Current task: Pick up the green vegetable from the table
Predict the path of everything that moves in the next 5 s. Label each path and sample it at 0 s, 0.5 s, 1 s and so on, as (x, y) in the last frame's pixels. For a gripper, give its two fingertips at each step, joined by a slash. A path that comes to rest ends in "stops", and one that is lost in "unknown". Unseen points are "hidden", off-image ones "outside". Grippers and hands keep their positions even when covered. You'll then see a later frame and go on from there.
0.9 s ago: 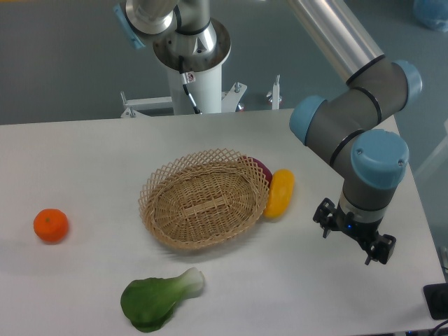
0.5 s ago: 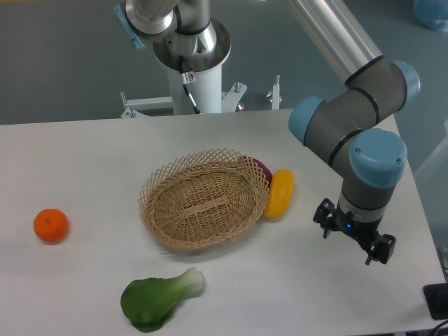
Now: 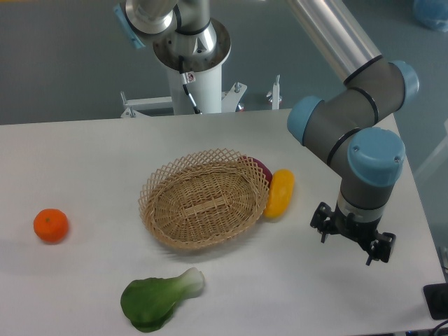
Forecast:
green bok choy: (159, 300) (159, 300) (159, 300) (159, 300) (159, 300) (159, 300) (162, 303) (162, 304) (173, 304) (205, 299) (262, 290)
gripper: (367, 259)/(326, 239) (336, 272)/(292, 257) (274, 288)/(235, 268) (228, 286)/(193, 264) (212, 294)/(180, 271) (198, 301)/(168, 276) (194, 299)/(170, 276) (184, 289)/(181, 287) (190, 286)/(187, 284) (221, 278)/(217, 275) (282, 271)/(276, 268)

